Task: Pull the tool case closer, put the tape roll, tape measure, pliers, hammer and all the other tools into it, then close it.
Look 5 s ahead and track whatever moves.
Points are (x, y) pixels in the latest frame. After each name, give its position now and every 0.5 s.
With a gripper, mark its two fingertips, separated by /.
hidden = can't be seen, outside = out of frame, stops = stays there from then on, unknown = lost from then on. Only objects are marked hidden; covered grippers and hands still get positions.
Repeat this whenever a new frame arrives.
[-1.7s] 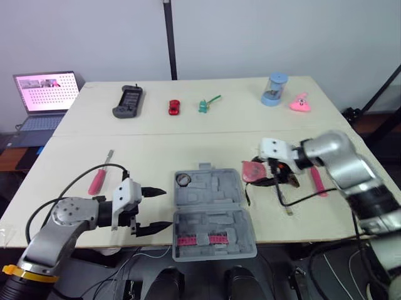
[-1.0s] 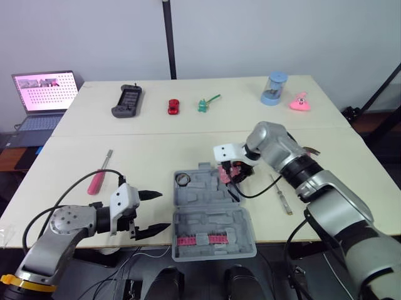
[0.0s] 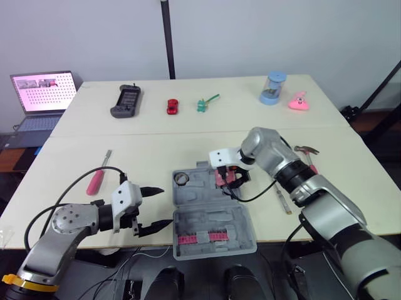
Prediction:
left gripper: (164, 190)/(174, 220) (168, 185)/(177, 215) (171, 182)/(180, 211) (170, 183)/(179, 211) (125, 182)/(142, 201) (59, 196)/(86, 202) (37, 201)/(67, 204) (108, 162)/(125, 179) (165, 151)/(170, 177) (172, 158)/(176, 186) (178, 164)/(187, 193)
right gripper: (227, 187)/(228, 168) (226, 180)/(226, 167) (225, 176)/(226, 168) (227, 178)/(228, 172) (249, 176)/(257, 164) (305, 169)/(326, 159) (335, 177)/(361, 173) (305, 188)/(324, 177) (286, 206)/(305, 189) (288, 203)/(308, 189) (283, 188)/(299, 178)

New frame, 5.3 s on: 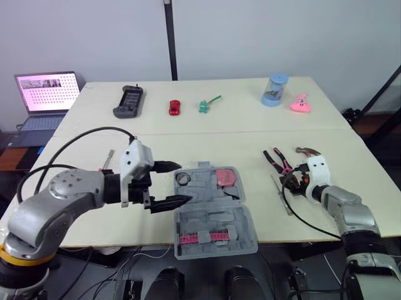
pink and black pliers: (283, 168) (284, 167) (271, 143) (248, 154) (224, 175) (204, 192) (201, 193) stops
left gripper: (182, 167)/(193, 197) (176, 167)/(188, 196) (167, 169)/(178, 195) (158, 177)/(171, 202) (149, 187)/(164, 211) (142, 195)/(159, 218) (143, 195)/(159, 218) (145, 191)/(161, 215) (148, 188)/(162, 212) (147, 186)/(161, 211) (150, 191)/(160, 209)
right gripper: (279, 179)/(294, 171) (284, 177)/(293, 172) (276, 154)/(281, 148) (255, 162)/(259, 156) (232, 179)/(234, 173) (213, 193)/(213, 187) (210, 195)/(211, 187) (207, 191)/(207, 180) (200, 185)/(200, 178) (199, 188)/(200, 184) (211, 193)/(212, 190)

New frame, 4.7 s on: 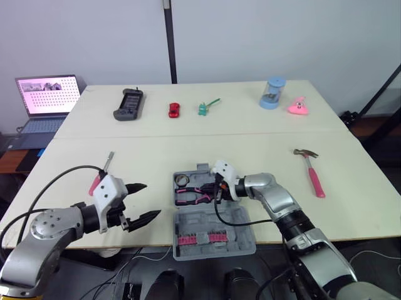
pink tape measure: hidden hidden (226, 178) (226, 177) (226, 176) (225, 171) (224, 163) (226, 162) stops
pink and black pliers: (202, 195) (202, 195) (202, 195) (202, 194) (203, 192) (203, 185) (202, 177) (204, 175) stops
grey tool case: (212, 213) (212, 213) (212, 213) (212, 212) (212, 209) (211, 202) (210, 192) stops
left gripper: (147, 186)/(161, 210) (151, 194)/(159, 209) (156, 202)/(158, 208) (169, 205)/(169, 206) (180, 203)/(180, 204) (180, 196)/(180, 197) (180, 187)/(180, 188) (182, 184)/(182, 186) (181, 183)/(181, 184) (163, 175)/(163, 176) (102, 174)/(116, 181)
right gripper: (199, 190)/(200, 187) (219, 194)/(219, 192) (238, 199)/(239, 197) (242, 202)/(242, 200) (237, 202)/(238, 200) (236, 195)/(237, 194) (234, 186)/(235, 184) (236, 185)/(236, 183) (239, 186)/(240, 184) (247, 187)/(248, 185) (284, 188)/(293, 178)

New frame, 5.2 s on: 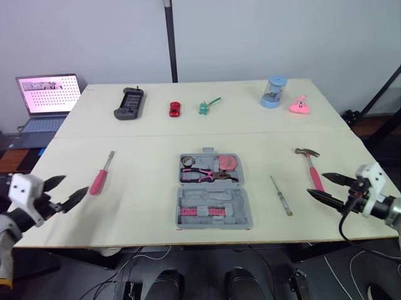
clear tester screwdriver: (283, 197) (283, 197) (283, 197) (283, 197) (283, 197) (283, 197) (283, 197) (281, 197) (275, 196) (268, 194) (272, 190)
left gripper: (66, 176)/(89, 186) (46, 196)/(70, 205) (64, 189)/(89, 200) (94, 177)/(115, 193) (144, 159)/(154, 183) (183, 147)/(185, 176) (179, 153)/(184, 182) (172, 153)/(180, 183) (173, 154)/(181, 184) (174, 156)/(182, 185) (175, 156)/(185, 186)
right gripper: (306, 189)/(321, 174) (325, 189)/(345, 179) (283, 176)/(292, 159) (267, 179)/(273, 158) (289, 205)/(305, 187) (302, 220)/(325, 205) (276, 193)/(301, 183) (269, 193)/(290, 189) (264, 194)/(280, 190) (259, 194)/(271, 191) (272, 178)/(287, 171)

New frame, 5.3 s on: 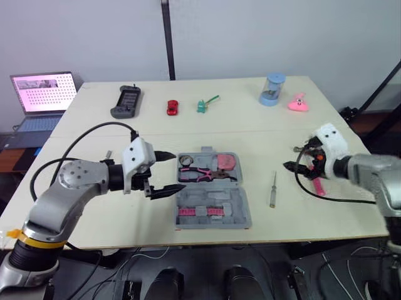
clear tester screwdriver: (273, 191) (273, 191) (273, 190) (270, 186) (269, 180) (271, 191) (272, 193) (273, 193) (273, 193) (274, 189) (252, 177)
left gripper: (177, 156)/(186, 186) (177, 161)/(188, 189) (168, 160)/(182, 188) (165, 155)/(179, 184) (169, 150)/(183, 180) (171, 150)/(184, 180) (173, 152)/(187, 181) (175, 153)/(188, 182) (174, 153)/(187, 182) (173, 153)/(186, 181) (159, 164)/(173, 191)
right gripper: (283, 164)/(303, 148) (267, 171)/(283, 194) (261, 181)/(277, 191) (267, 184)/(273, 187) (268, 183)/(271, 178) (268, 192)/(274, 189) (257, 196)/(276, 188) (259, 192)/(280, 184) (262, 193)/(281, 188) (269, 191)/(279, 187) (253, 180)/(256, 176)

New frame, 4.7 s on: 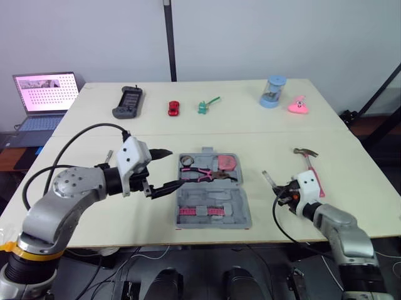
clear tester screwdriver: (275, 187) (237, 171) (221, 174) (211, 182) (200, 189) stops
left gripper: (173, 152)/(185, 181) (150, 172)/(165, 197) (141, 182)/(157, 205) (135, 189)/(152, 210) (129, 196)/(148, 216) (130, 195)/(148, 215) (133, 190)/(151, 210) (125, 192)/(144, 210) (108, 199)/(130, 214) (86, 207)/(110, 218) (48, 219)/(76, 223)
right gripper: (273, 190)/(278, 187) (240, 173)/(242, 169) (224, 175)/(225, 171) (212, 183)/(213, 179) (200, 191)/(200, 186) (198, 175)/(202, 170) (199, 183)/(201, 179) (216, 185)/(220, 179) (243, 179)/(251, 167) (275, 180)/(289, 165) (317, 200)/(340, 193)

